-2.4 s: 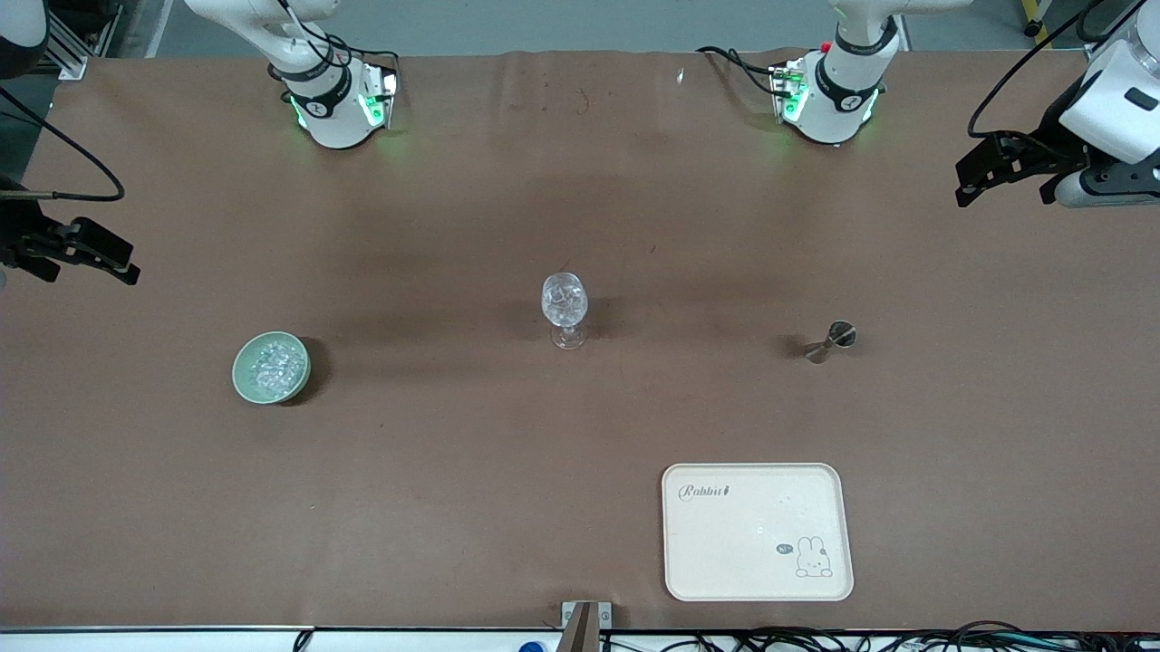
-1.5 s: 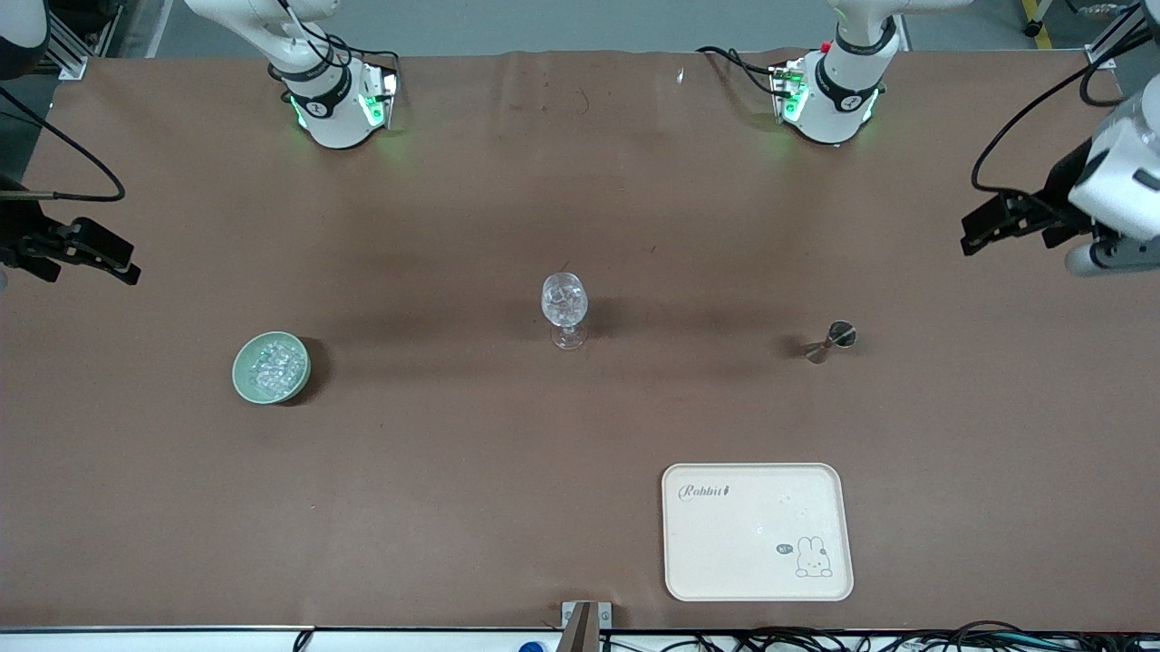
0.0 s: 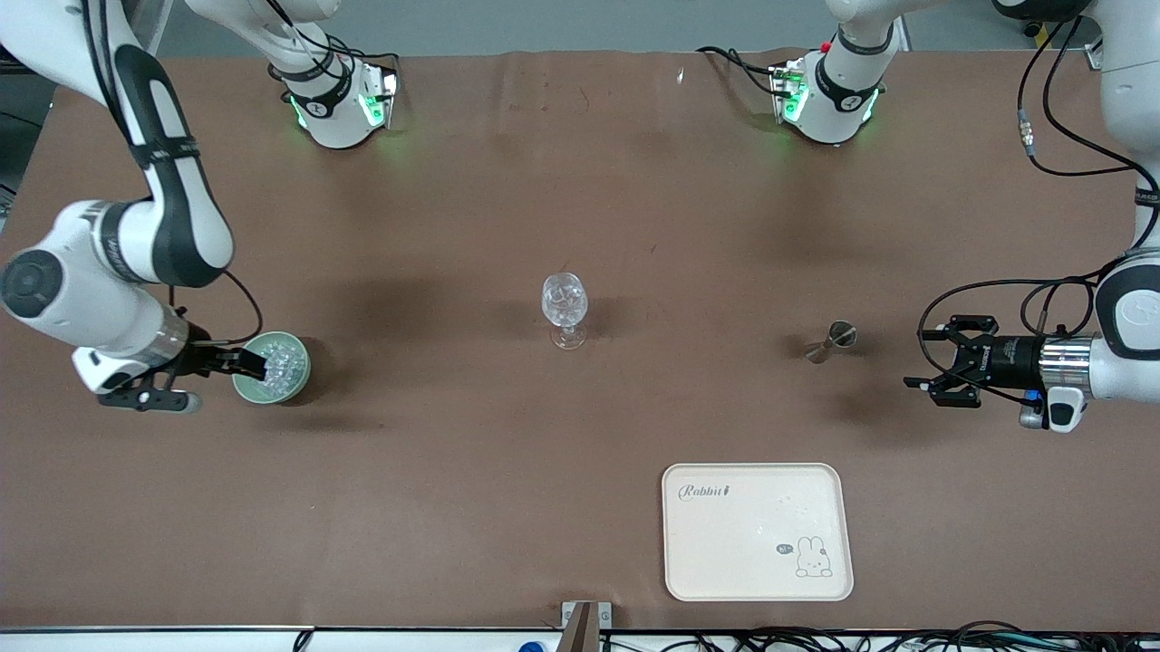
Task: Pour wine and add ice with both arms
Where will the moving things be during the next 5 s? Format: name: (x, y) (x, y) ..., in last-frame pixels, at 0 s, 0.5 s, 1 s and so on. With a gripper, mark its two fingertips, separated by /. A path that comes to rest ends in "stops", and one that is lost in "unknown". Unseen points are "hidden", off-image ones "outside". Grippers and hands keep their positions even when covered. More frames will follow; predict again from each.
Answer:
metal jigger: (832, 342) (832, 342) (832, 342) (832, 342) (832, 342) (832, 342) (830, 342) (829, 344) (817, 346) (768, 339) (714, 331)
clear ice cube: (277, 364) (277, 364) (277, 364) (277, 364) (271, 365) (223, 367) (141, 332) (106, 289) (106, 281) (104, 274) (101, 265)
robot's left gripper: (906, 380)/(918, 337) (883, 379)/(890, 336) (857, 374)/(863, 334) (845, 370)/(852, 332) (836, 367)/(843, 332) (828, 362)/(834, 329) (821, 358)/(827, 332) (819, 350)/(821, 340) (808, 354)/(810, 344) (783, 357)/(785, 346) (713, 349)/(715, 337)
robot's right gripper: (210, 371)/(261, 374) (244, 369)/(287, 372) (256, 365)/(290, 367) (262, 368)/(285, 370) (261, 370)/(275, 371) (203, 377)/(219, 378) (127, 332)/(149, 332) (93, 279)/(115, 280) (96, 277)/(118, 277) (91, 271)/(113, 270) (93, 260)/(115, 259)

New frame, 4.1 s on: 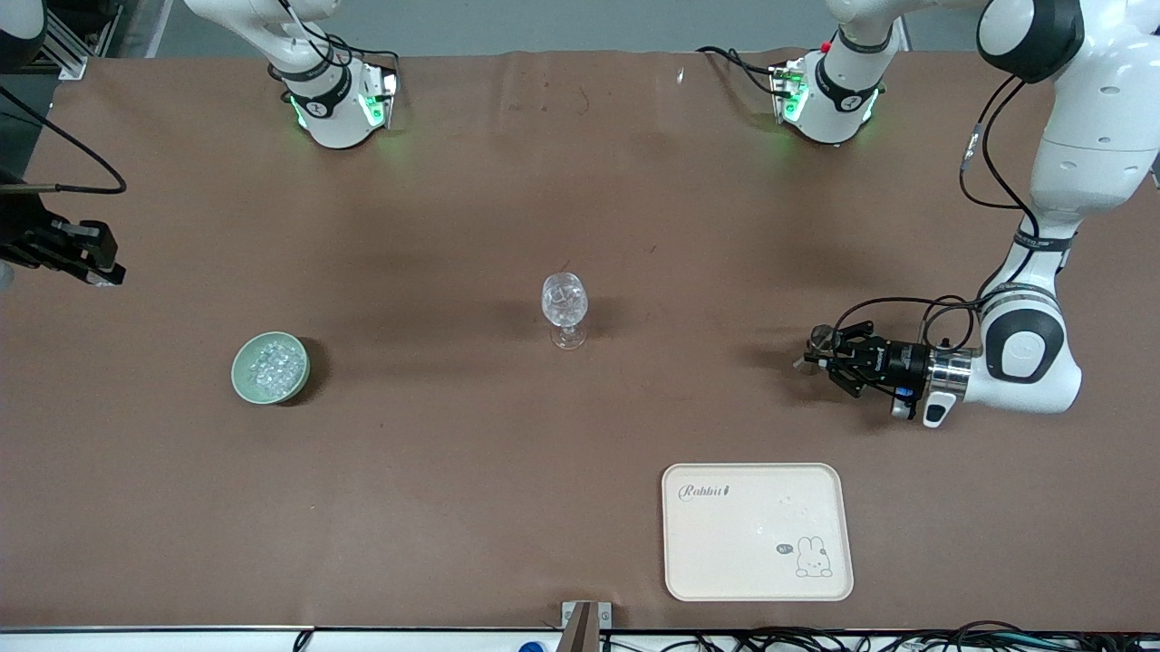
metal jigger: (816, 346) (761, 338) (707, 329) (651, 311) (602, 292) (590, 285) stops
clear ice cube: (107, 281) (104, 273) (100, 264) (93, 262) stops
robot's left gripper: (806, 355)/(808, 345) (777, 357)/(779, 345) (704, 346)/(707, 334) (643, 320)/(646, 308) (616, 307)/(618, 294) (602, 295)/(605, 283) (599, 293)/(601, 281) (603, 300)/(605, 288) stops
robot's right gripper: (97, 277)/(119, 277) (89, 270)/(111, 269) (93, 260)/(115, 258) (88, 258)/(110, 257) stops

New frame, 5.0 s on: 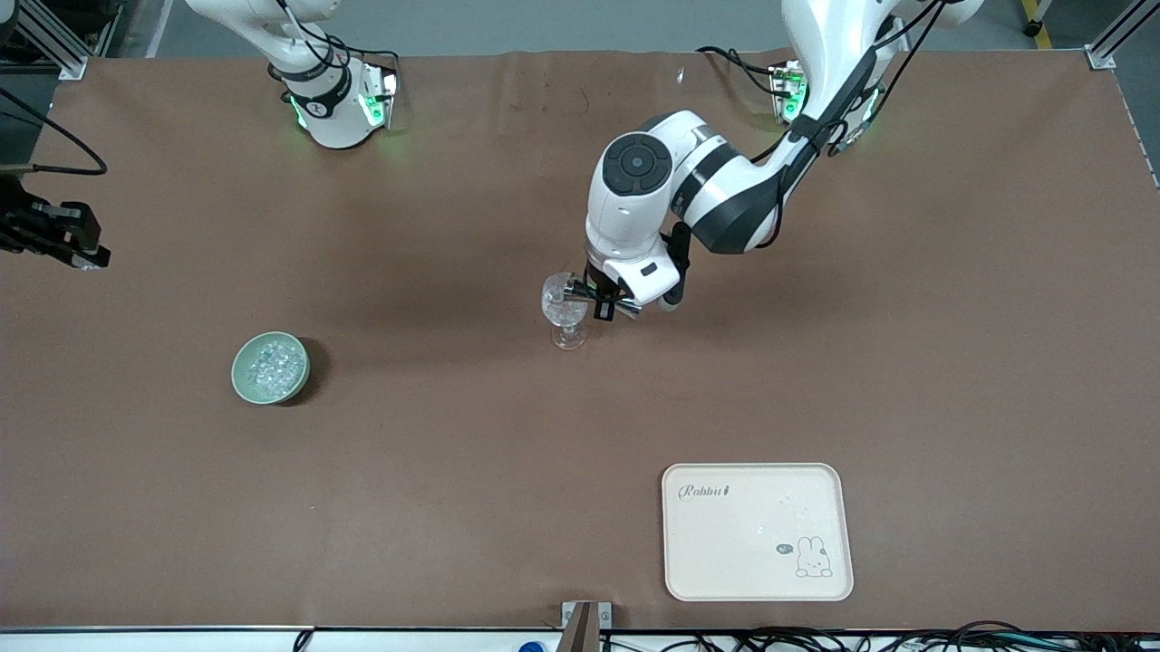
metal jigger: (585, 292) (597, 305) (609, 318) (661, 373) (735, 450) (795, 513) stops
clear ice cube: (89, 263) (128, 268) (168, 273) (283, 279) (437, 285) (565, 290) (571, 294) stops
robot's left gripper: (603, 306)/(605, 295) (590, 294)/(593, 282) (610, 321)/(612, 308) (707, 420)/(706, 405) (777, 496)/(772, 481) (793, 526)/(787, 513) (787, 526)/(781, 515) (790, 527)/(783, 515) (787, 527)/(781, 516) (788, 531)/(777, 511) (826, 545)/(802, 491)
robot's right gripper: (83, 260)/(105, 259) (83, 262)/(105, 261) (123, 266)/(145, 266) (308, 304)/(327, 306) (452, 316)/(469, 320) (535, 289)/(552, 291) (549, 283)/(565, 285) (535, 289)/(567, 294) (501, 305)/(557, 316) (369, 349)/(426, 370) (180, 335)/(239, 357)

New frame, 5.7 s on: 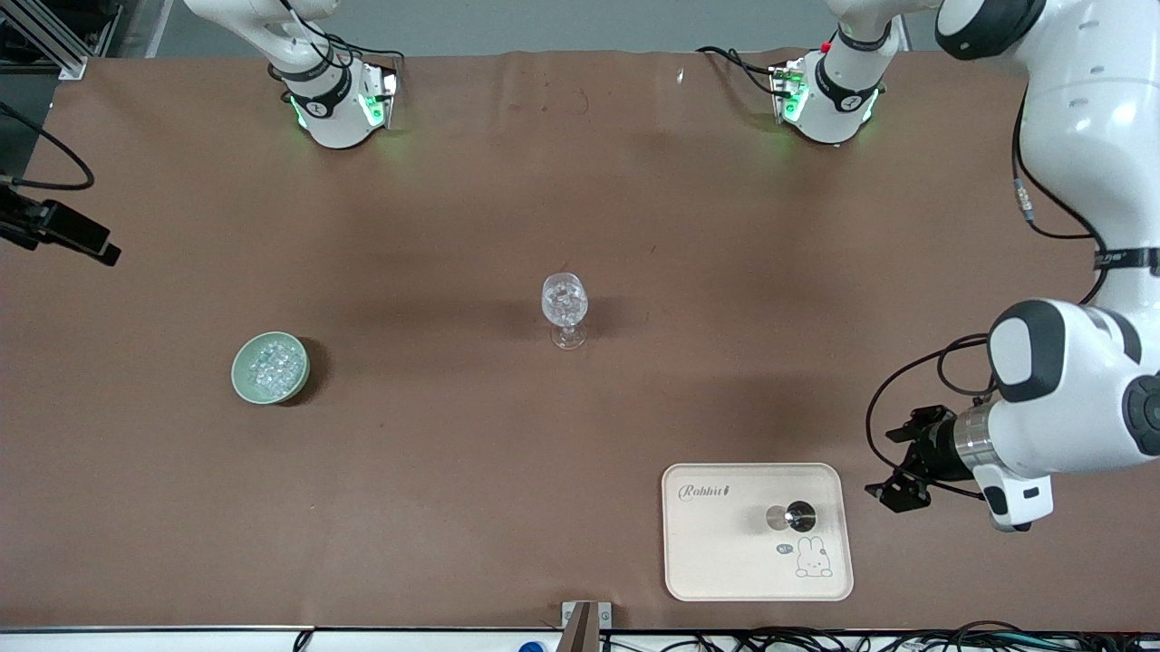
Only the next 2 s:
robot's left gripper: (871, 489)/(890, 439) (918, 438)/(976, 410) (968, 339)/(1048, 322) (972, 249)/(1048, 234) (984, 203)/(1059, 191)
robot's right gripper: (40, 242)/(113, 257) (7, 190)/(87, 199) (23, 198)/(104, 202) (36, 237)/(114, 239) (40, 240)/(118, 239)

